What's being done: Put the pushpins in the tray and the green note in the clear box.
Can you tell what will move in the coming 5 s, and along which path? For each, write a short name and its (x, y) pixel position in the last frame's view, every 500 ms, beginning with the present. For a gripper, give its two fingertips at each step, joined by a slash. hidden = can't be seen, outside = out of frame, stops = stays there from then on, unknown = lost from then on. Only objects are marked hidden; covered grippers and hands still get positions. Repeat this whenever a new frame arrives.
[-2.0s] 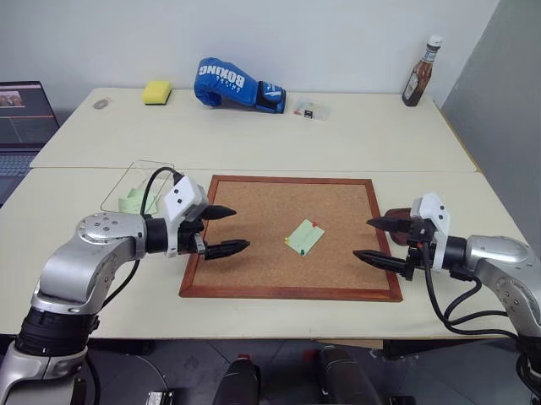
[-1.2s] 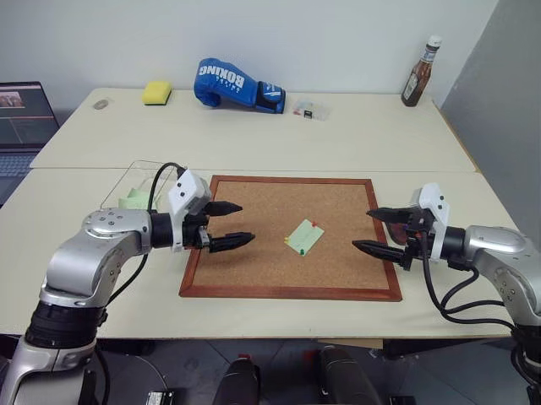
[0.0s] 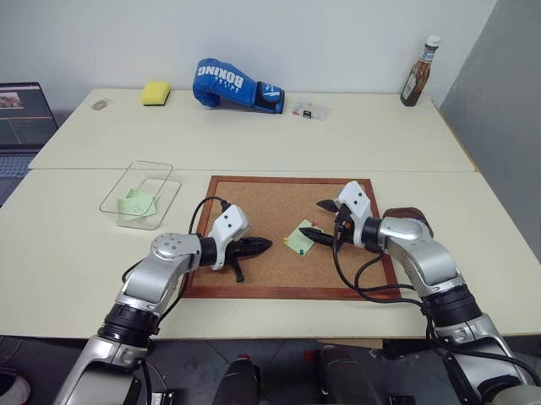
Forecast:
red pushpin: (314, 224) (316, 225) (314, 225) (314, 225) (310, 215) (314, 211) hidden hidden hidden hidden (395, 219)
right gripper: (316, 203)/(298, 229) (315, 211)/(301, 229) (311, 218)/(306, 225) (310, 219)/(307, 223) (306, 211)/(304, 214) (310, 208)/(309, 211) (409, 197)/(407, 200) (406, 212)/(403, 214) (399, 212)/(396, 215) (408, 208)/(386, 214) (424, 195)/(396, 207)

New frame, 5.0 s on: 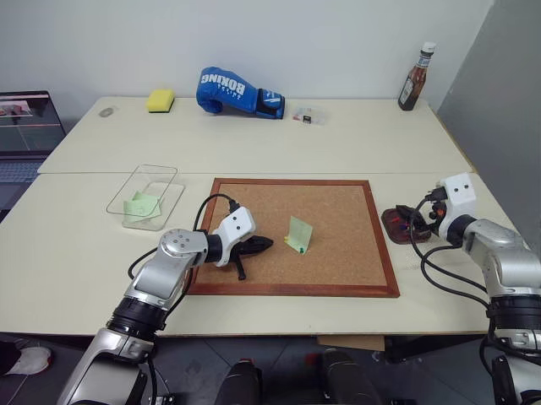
green pushpin: (301, 250) (303, 251) (304, 251) (305, 251) (305, 251) (305, 251) (304, 251) (306, 231) (347, 212) hidden hidden
right gripper: (424, 195)/(396, 207) (419, 188)/(391, 210) (350, 234)/(339, 266) (308, 234)/(297, 265) (305, 233)/(294, 263) (300, 246)/(297, 256) (299, 247)/(298, 252) (303, 228)/(301, 231) (343, 208)/(341, 212) (401, 204)/(398, 207) (406, 208)/(397, 212)

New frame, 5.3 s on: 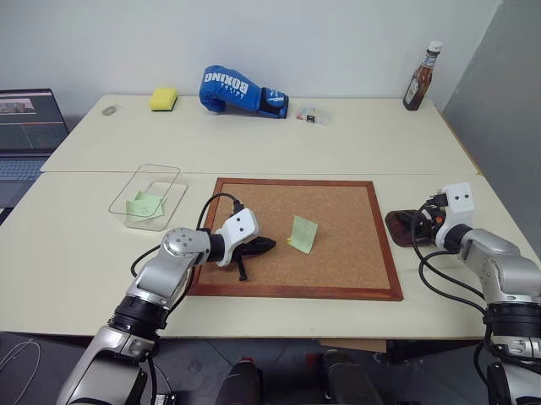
yellow pushpin: (289, 240) (289, 240) (289, 240) (287, 239) (287, 239) (287, 239) (291, 222) (299, 199) (309, 180) (306, 176) (300, 177)
green paper note: (303, 234) (302, 234) (304, 232) (303, 231) (302, 230) (300, 230) (308, 216) (319, 195) (329, 182) (326, 182) (321, 184)
left gripper: (276, 241)/(276, 244) (275, 241)/(275, 244) (276, 241)/(276, 243) (275, 240)/(275, 242) (275, 240)/(275, 242) (274, 240)/(274, 243) (275, 240)/(275, 243) (275, 235)/(278, 240) (276, 216)/(290, 228) (287, 198)/(308, 210) (296, 189)/(316, 198)
right gripper: (409, 211)/(396, 215) (373, 221)/(355, 239) (315, 231)/(303, 256) (294, 228)/(281, 255) (281, 233)/(275, 246) (281, 235)/(280, 239) (286, 219)/(285, 222) (294, 195)/(293, 198) (303, 175)/(303, 179) (300, 172)/(299, 174) (294, 173)/(293, 175)

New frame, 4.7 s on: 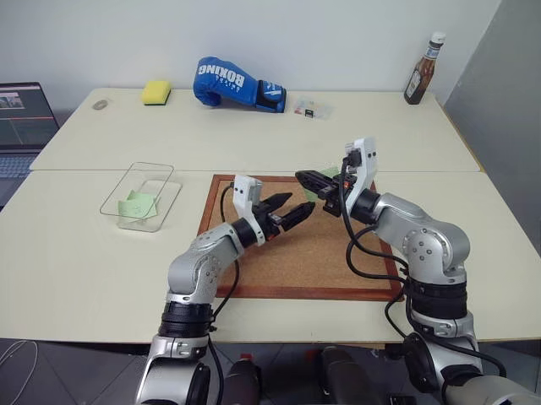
green paper note: (322, 184) (320, 184) (319, 184) (314, 181) (315, 197) (321, 215) (333, 230) (337, 230) stops
left gripper: (292, 193)/(315, 203) (298, 186)/(317, 195) (308, 186)/(313, 191) (307, 186)/(310, 190) (311, 200)/(313, 203) (316, 214)/(318, 217) (327, 228)/(329, 230) (330, 229)/(332, 231) stops
right gripper: (296, 173)/(295, 175) (292, 173)/(292, 175) (292, 173)/(291, 175) (292, 172)/(292, 175) (349, 178)/(347, 181) (418, 187)/(415, 190) (411, 202)/(408, 205) (396, 206)/(394, 208) (409, 205)/(397, 208) (423, 205)/(400, 212) (424, 203)/(400, 211)

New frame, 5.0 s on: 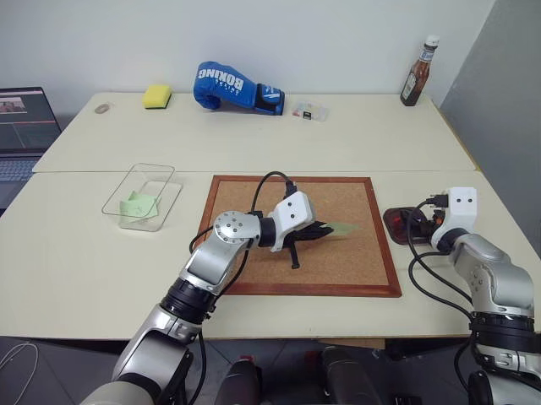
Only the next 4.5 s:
green paper note: (339, 230) (315, 203) (252, 192) (188, 180) (136, 170) (138, 179) (147, 196) (150, 200) stops
left gripper: (332, 228)/(334, 230) (311, 202)/(313, 204) (249, 193)/(251, 195) (187, 184)/(190, 186) (134, 177)/(142, 179) (120, 181)/(155, 181) (107, 179)/(152, 176) stops
right gripper: (424, 203)/(400, 211) (392, 185)/(366, 201) (368, 181)/(343, 202) (343, 178)/(321, 203) (324, 175)/(303, 204) (324, 175)/(303, 203) (325, 174)/(303, 202) (326, 172)/(303, 200) (326, 169)/(303, 197) (326, 168)/(303, 195)

